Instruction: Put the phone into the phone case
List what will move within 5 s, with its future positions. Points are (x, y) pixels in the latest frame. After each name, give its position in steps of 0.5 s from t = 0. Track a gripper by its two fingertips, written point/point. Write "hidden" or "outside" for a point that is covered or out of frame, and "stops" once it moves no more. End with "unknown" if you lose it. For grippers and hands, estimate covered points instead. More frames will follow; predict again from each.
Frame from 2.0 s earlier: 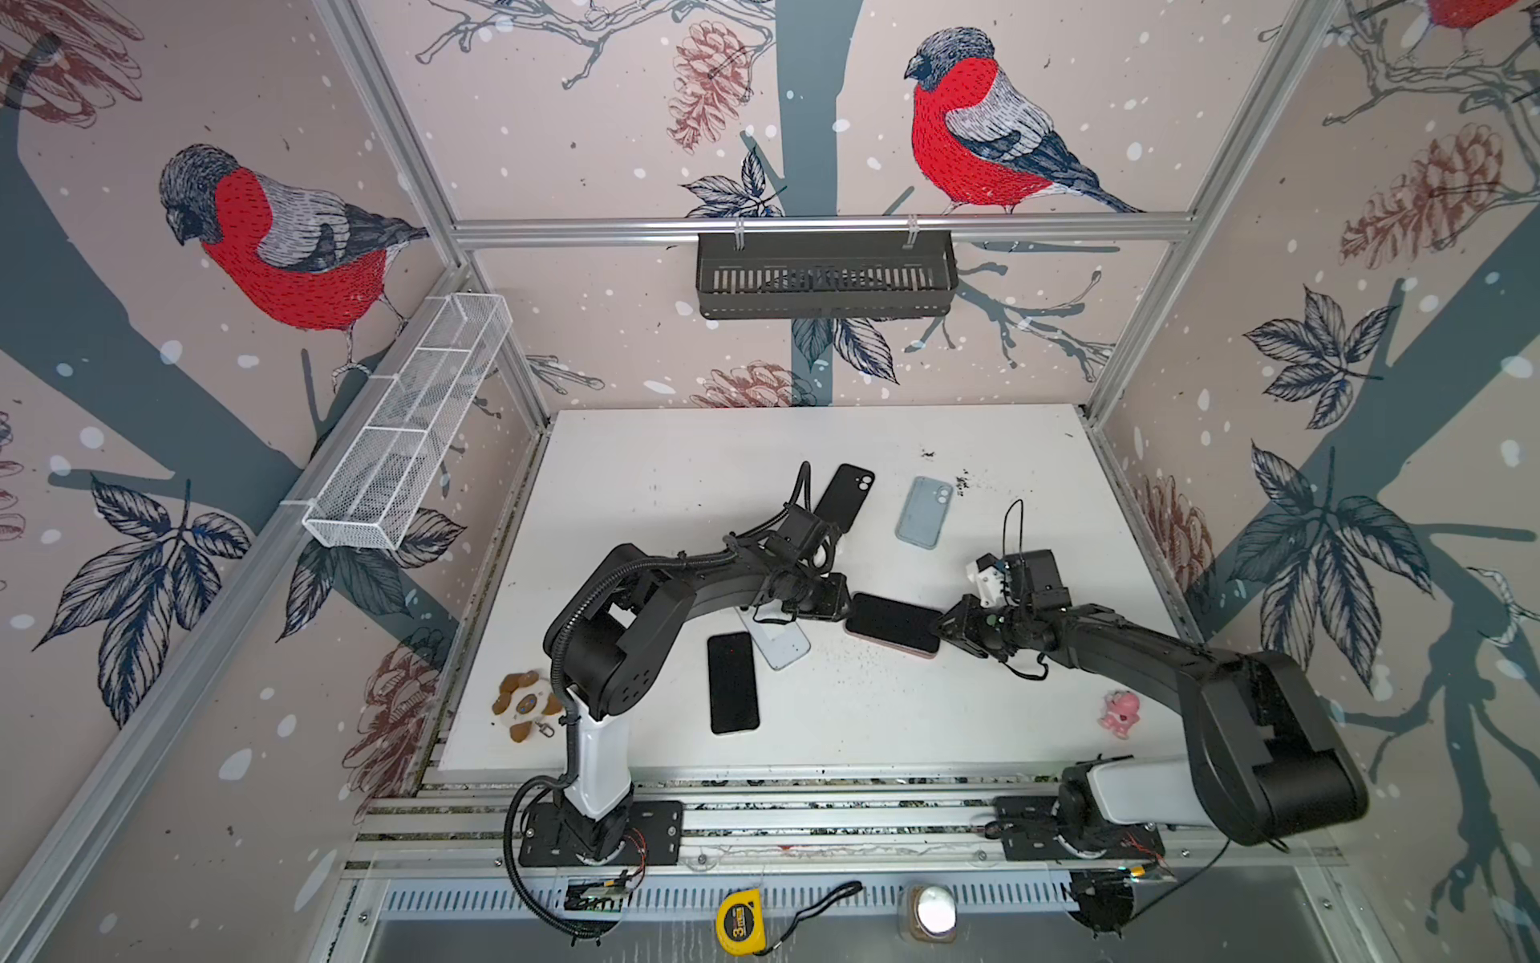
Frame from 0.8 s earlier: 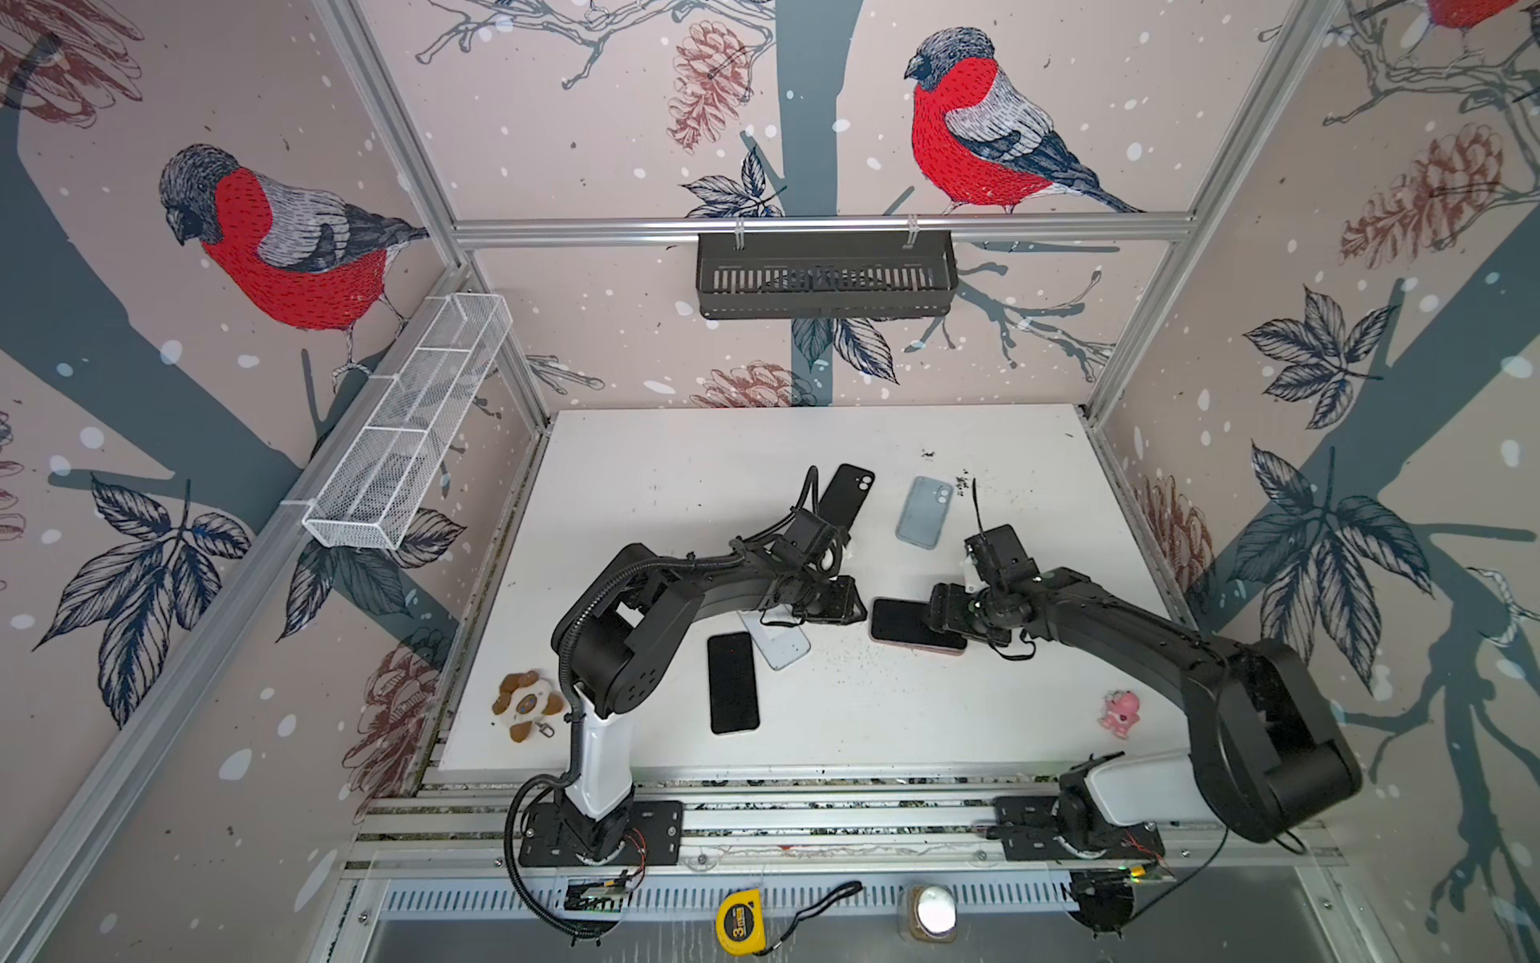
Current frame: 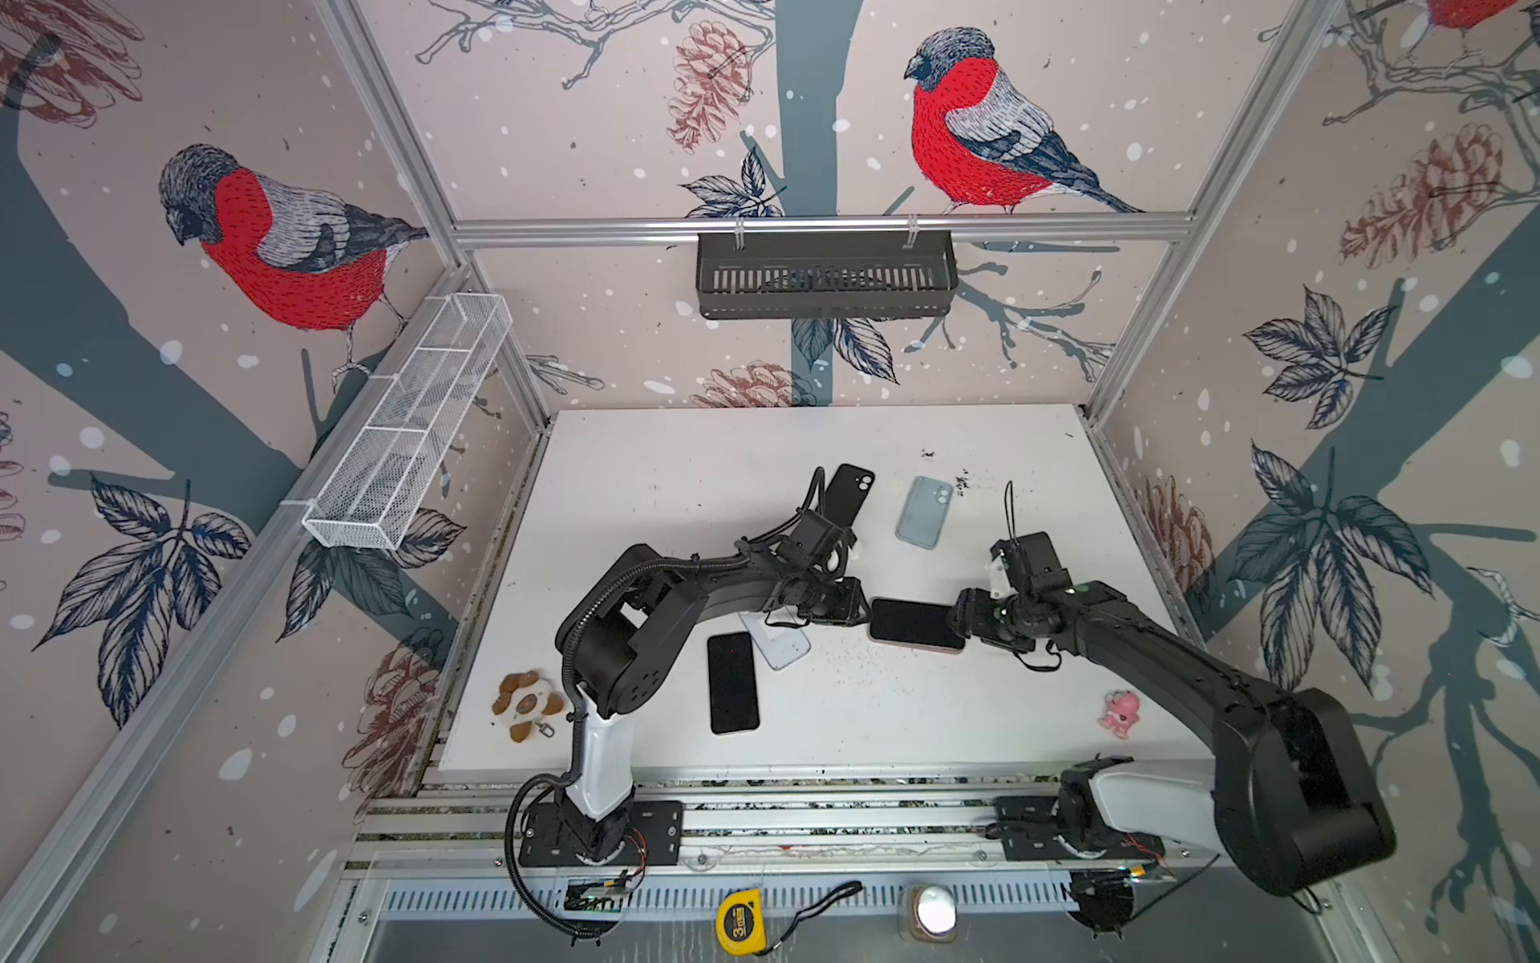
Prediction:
phone in pink case: (917, 624) (912, 621) (907, 619) (905, 617) (905, 616) (902, 616) (900, 616) (889, 618) stops
robot's left gripper: (861, 617)/(873, 618) (863, 623)/(875, 623) (861, 620)/(873, 620) (858, 617)/(870, 618) (857, 615)/(869, 616) (842, 608)/(855, 609) (850, 648)/(862, 650) (848, 619)/(859, 619) (840, 602)/(852, 602) stops
robot's right gripper: (948, 620)/(981, 630) (941, 640)/(958, 645) (939, 643)/(948, 645) (938, 642)/(944, 644) (941, 644)/(944, 645) (945, 605)/(960, 609) (925, 592)/(946, 599) (910, 621)/(929, 627) (920, 623)/(939, 628) (918, 632)/(937, 636) (914, 633)/(932, 636)

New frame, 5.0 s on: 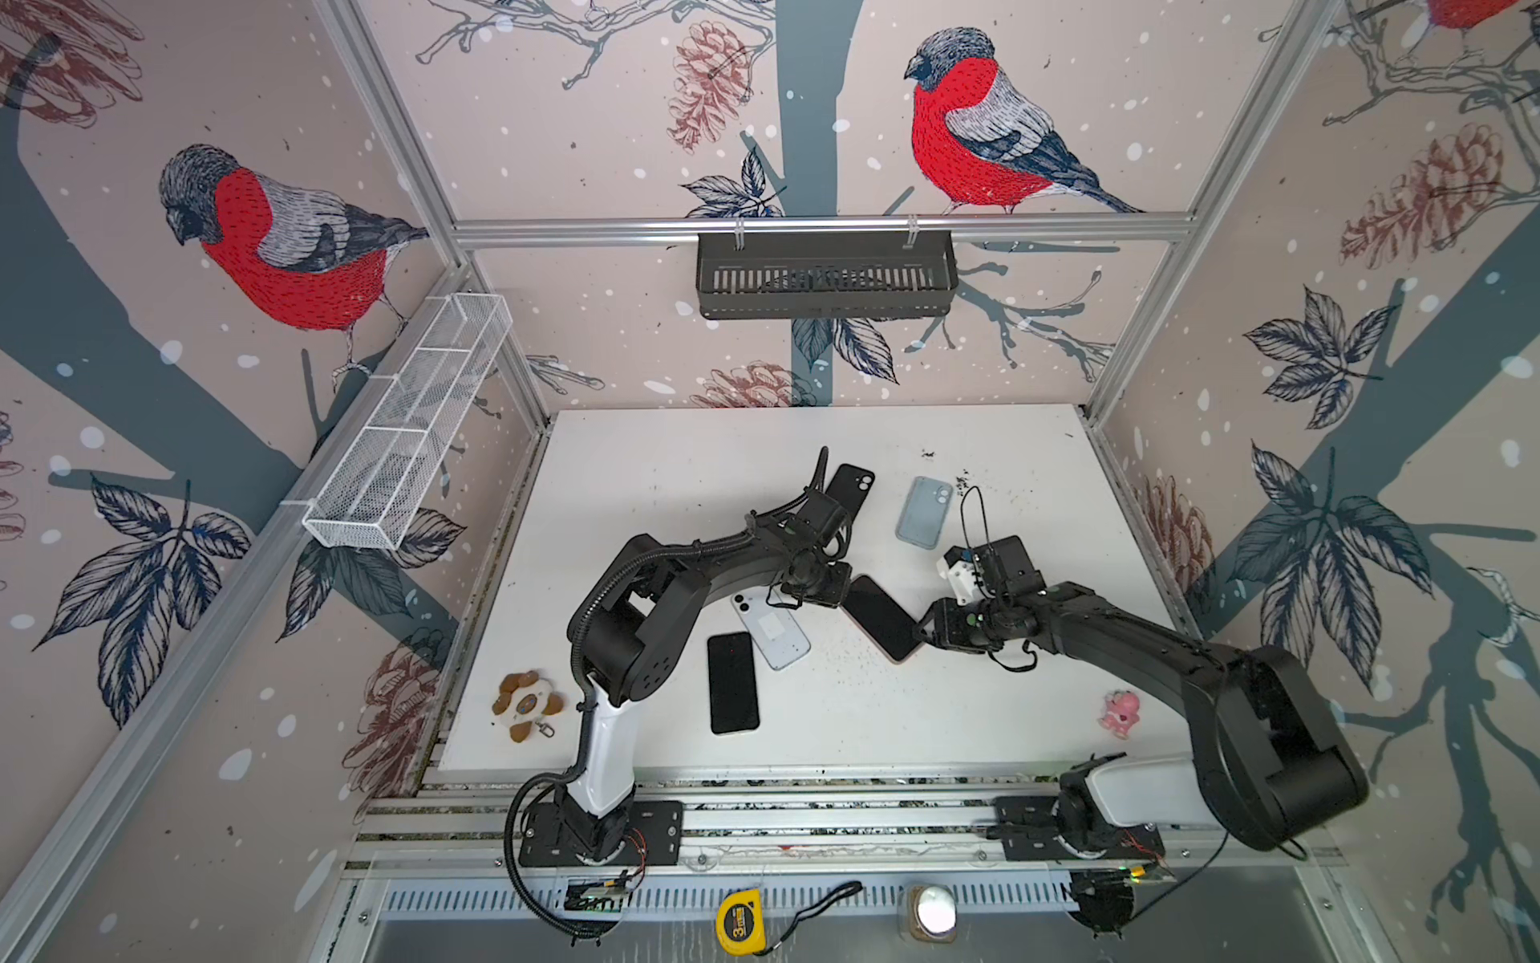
robot's left gripper: (832, 595)/(844, 598) (833, 596)/(845, 598) (835, 596)/(847, 599) (834, 597)/(846, 599) (825, 553)/(838, 555) (676, 550)/(735, 548) (640, 579)/(693, 575) (626, 574)/(682, 572) (624, 581)/(680, 582) stops
robot's right gripper: (914, 633)/(932, 636) (920, 634)/(926, 635) (921, 636)/(924, 636) (919, 636)/(921, 636) (904, 608)/(915, 606) (896, 632)/(913, 626) (886, 632)/(903, 625) (864, 613)/(881, 606) (848, 599)/(868, 591) (858, 629)/(908, 602) (860, 631)/(899, 612)

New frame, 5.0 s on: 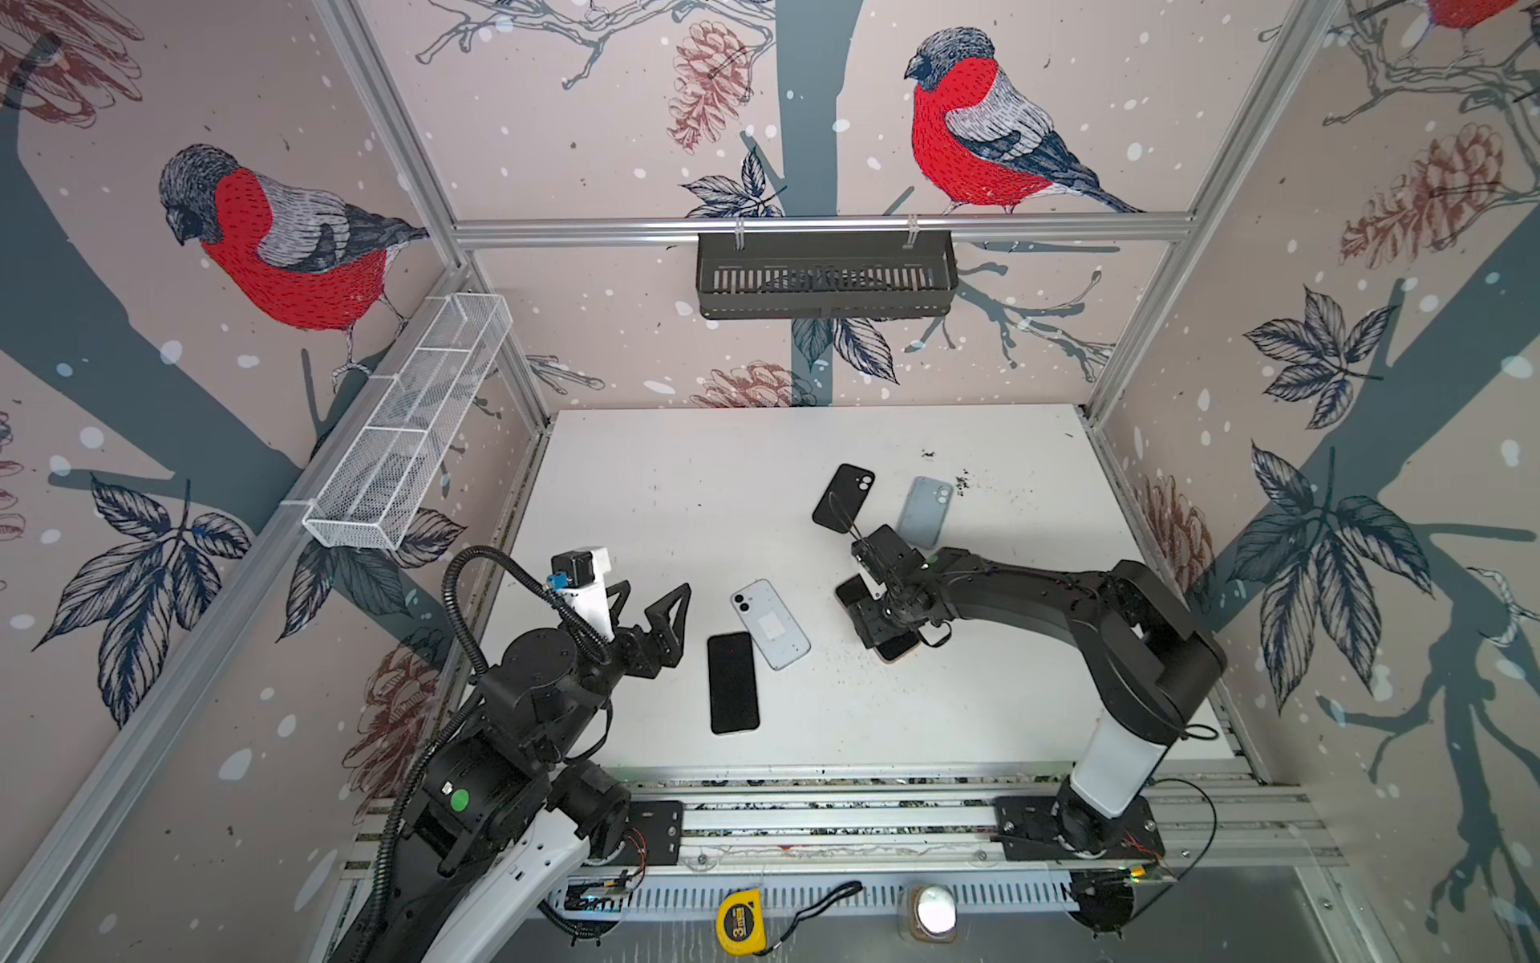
phone in pink case: (876, 616) (895, 575) (895, 547) (895, 522) (871, 510) stops
robot's right gripper: (860, 631)/(899, 612) (872, 584)/(912, 578) (876, 552)/(916, 556) (875, 529)/(914, 534) (851, 518)/(889, 521) (853, 512)/(897, 514) (928, 507)/(971, 519) (975, 532)/(989, 539) (967, 527)/(981, 534) (965, 533)/(966, 533) (920, 537)/(922, 537)

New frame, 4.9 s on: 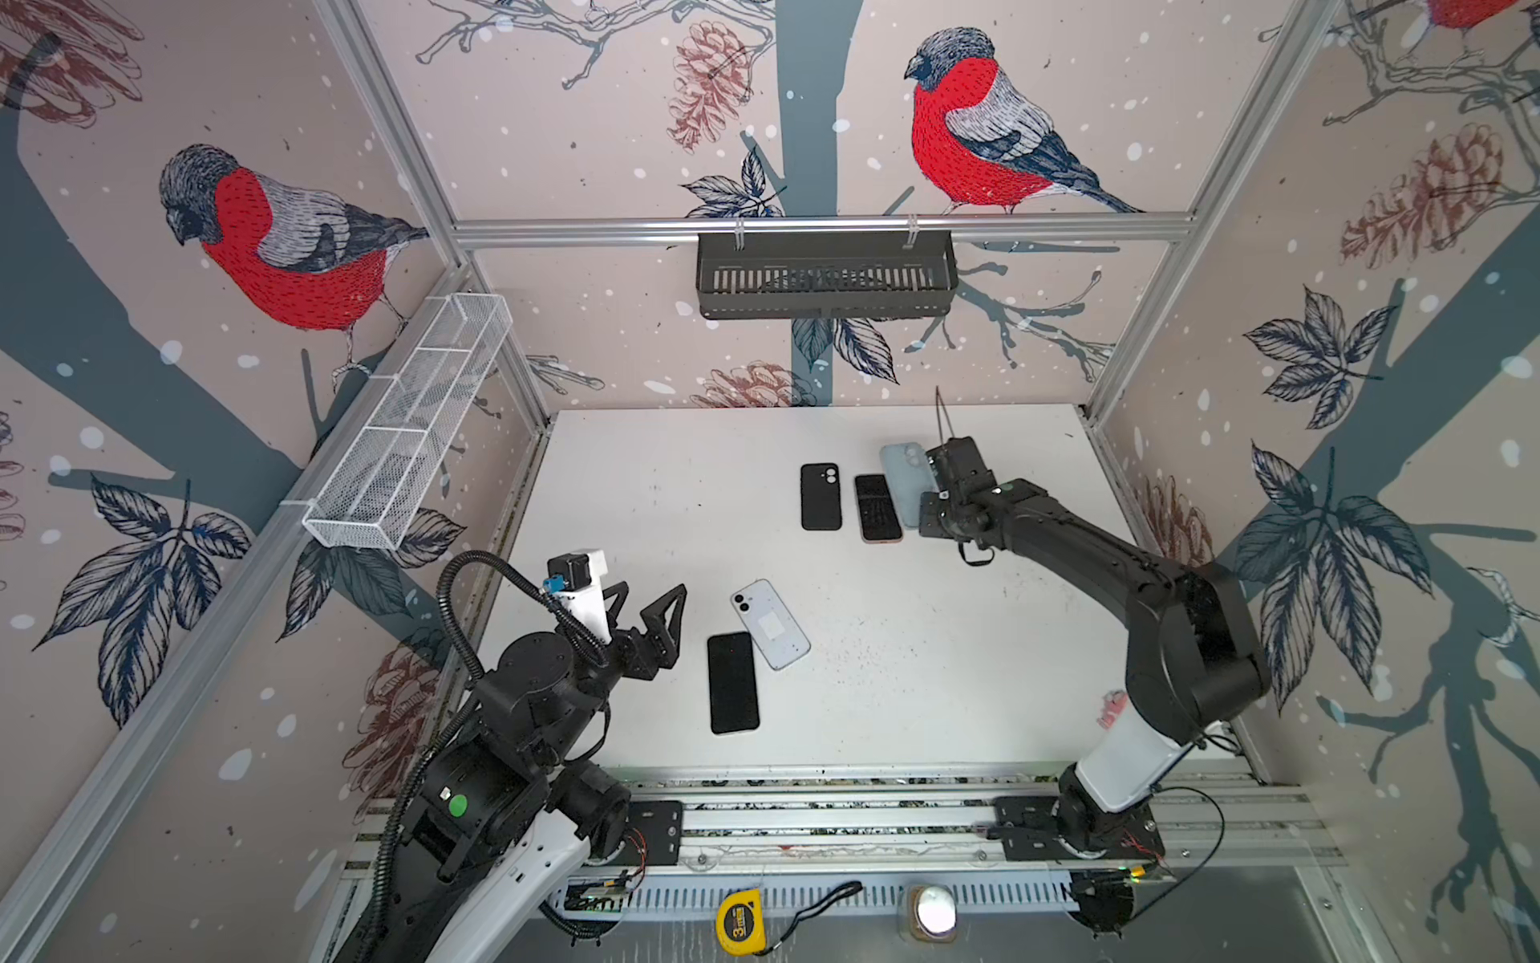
light blue phone case: (912, 484) (857, 607) hidden hidden (864, 624) stops
pale lavender phone: (770, 624) (770, 624) (770, 624) (770, 624) (770, 624) (770, 624) (781, 622) (836, 617) (871, 616) stops
robot's right gripper: (942, 517)/(943, 517) (901, 622)/(903, 622) (894, 634)/(922, 618) (813, 641)/(847, 616) (770, 676)/(815, 639) (753, 655)/(800, 624) (763, 637)/(799, 614) (815, 604)/(854, 584) (855, 626)/(895, 609) stops

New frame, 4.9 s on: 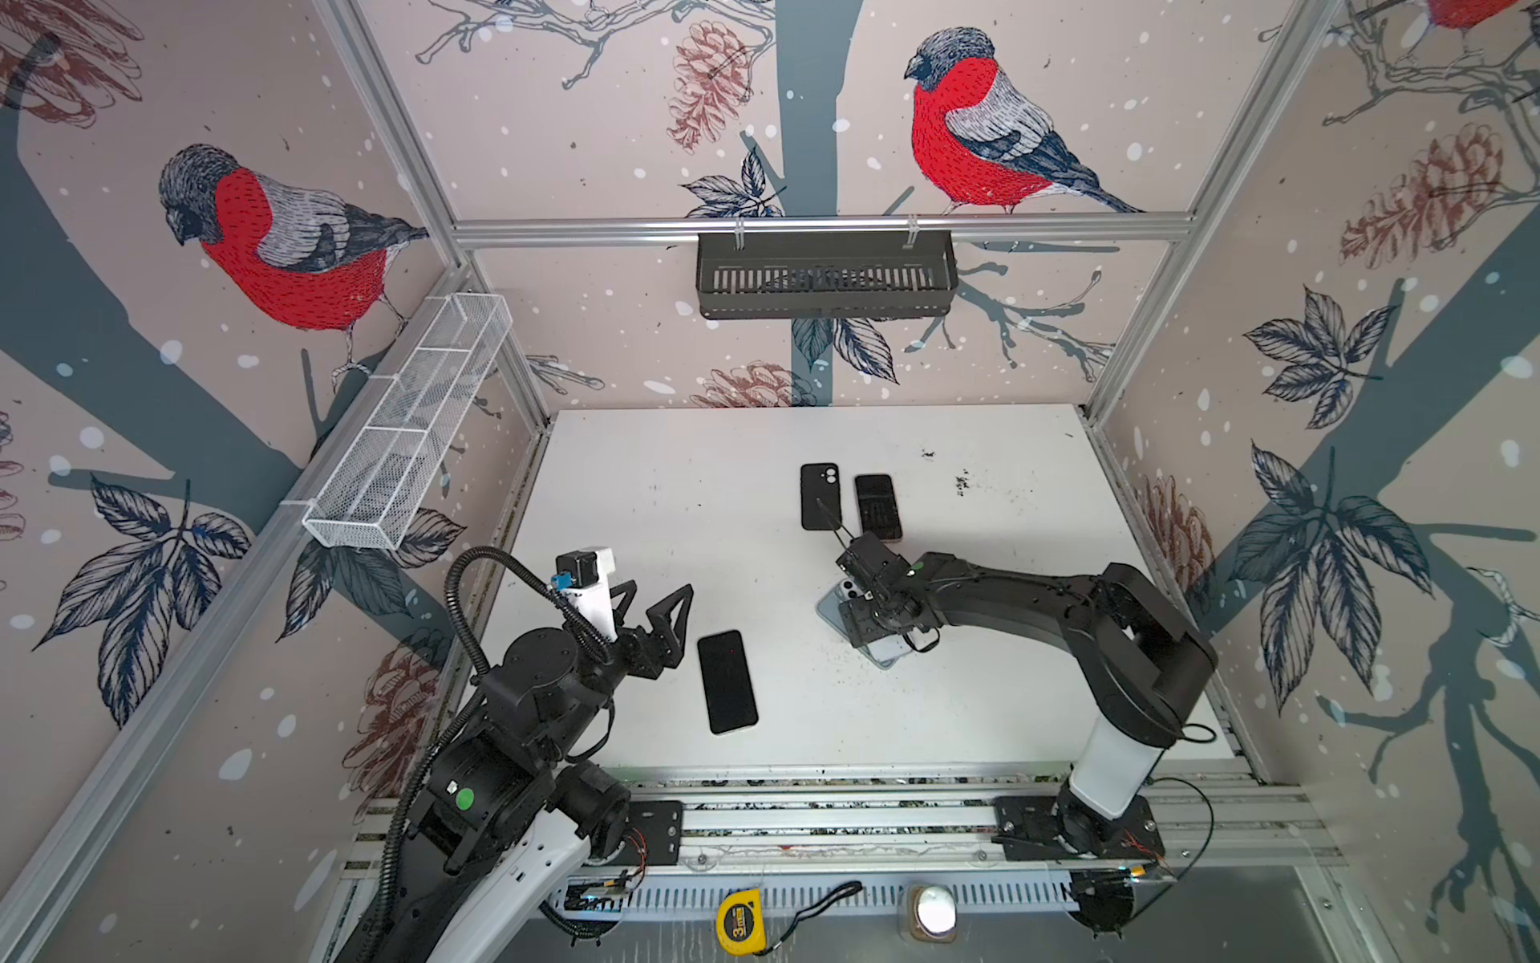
pale lavender phone: (871, 616) (871, 616) (874, 603) (882, 591) (872, 600) (862, 614) (859, 621) (853, 616) (832, 590) (816, 600) (833, 633)
robot's left gripper: (637, 583)/(689, 587) (637, 583)/(689, 587) (643, 582)/(696, 586) (734, 556)/(786, 564) (810, 539)/(838, 544) (834, 563)/(859, 569) (846, 572)/(853, 574) (851, 580)/(855, 581) (815, 542)/(820, 543) (819, 601)/(823, 609) (843, 690)/(843, 697)
robot's right gripper: (853, 626)/(899, 609) (855, 624)/(894, 609) (857, 609)/(897, 593) (865, 599)/(907, 580) (860, 619)/(897, 588) (838, 631)/(872, 595) (843, 634)/(877, 598) (842, 636)/(890, 588) (898, 576)/(954, 559) (895, 578)/(926, 572) (869, 600)/(878, 601)

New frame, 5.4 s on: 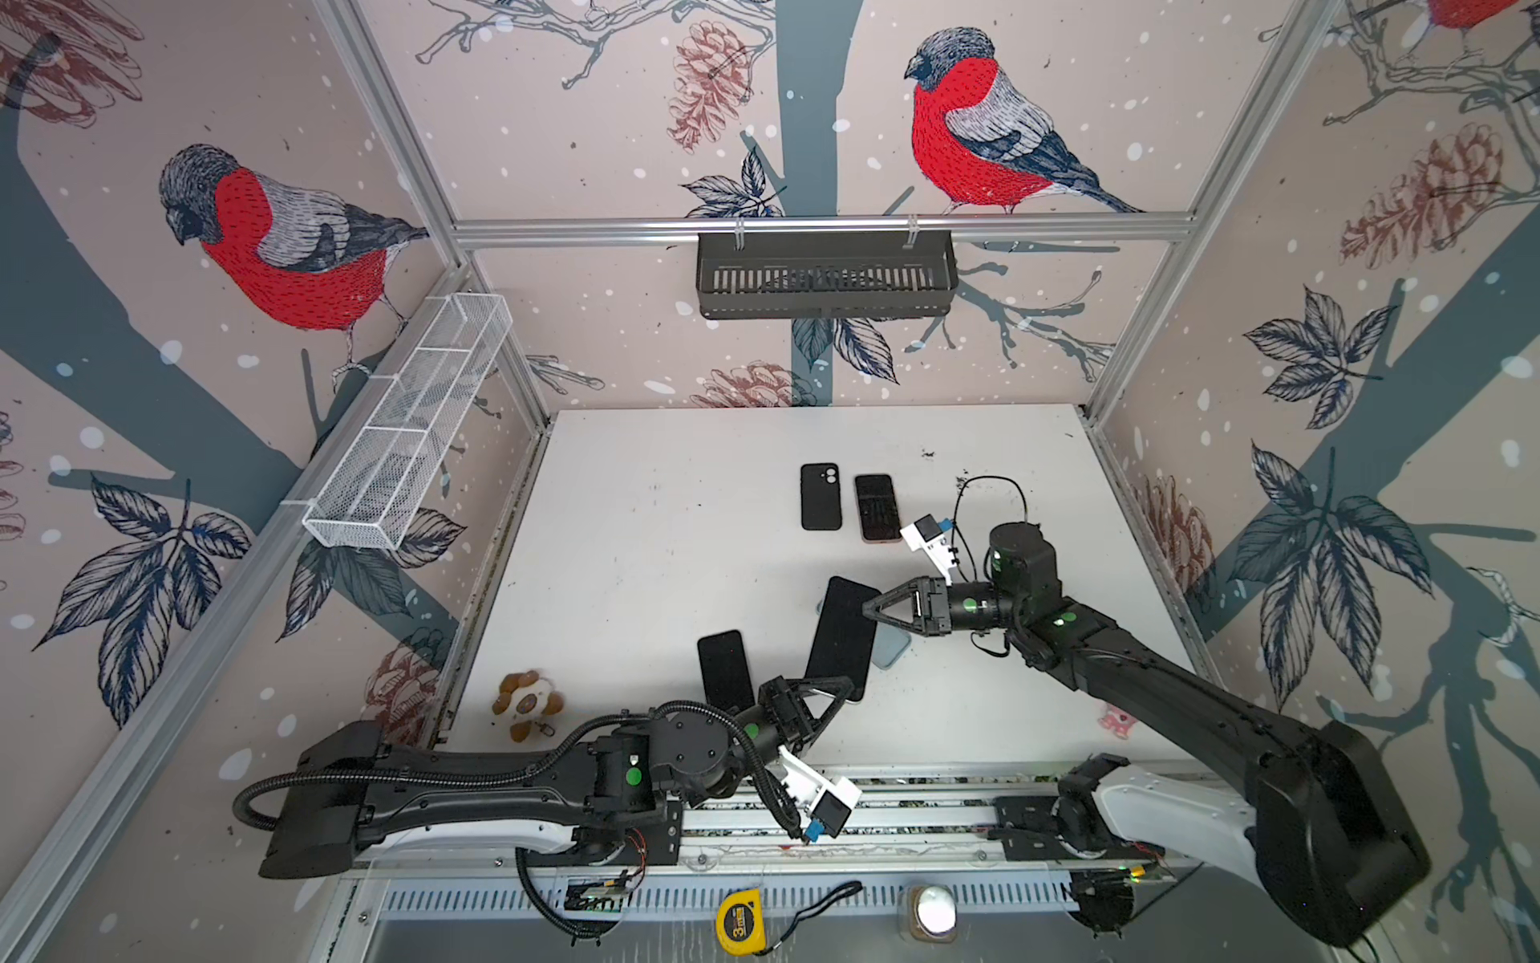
pale lavender phone: (842, 638) (864, 610) (885, 583) (904, 560) (912, 554) (919, 549) (911, 540) (903, 531) (895, 522) (882, 524) (869, 525)
robot's left gripper: (851, 684)/(850, 687) (858, 688)/(856, 691) (861, 689)/(855, 701) (840, 547)/(887, 611) (815, 558)/(862, 577) (794, 569)/(836, 578) (789, 548)/(815, 547) (837, 560)/(845, 562) (859, 560)/(861, 561) (865, 562)/(865, 562) (834, 547)/(836, 548)
robot's right gripper: (864, 610)/(870, 612) (860, 605)/(860, 607) (859, 604)/(859, 605) (930, 528)/(931, 528) (946, 521)/(947, 522) (941, 522)/(943, 522) (924, 518)/(924, 517) (924, 504)/(923, 505) (923, 499)/(922, 499) (922, 499)/(922, 499) (959, 516)/(967, 517)

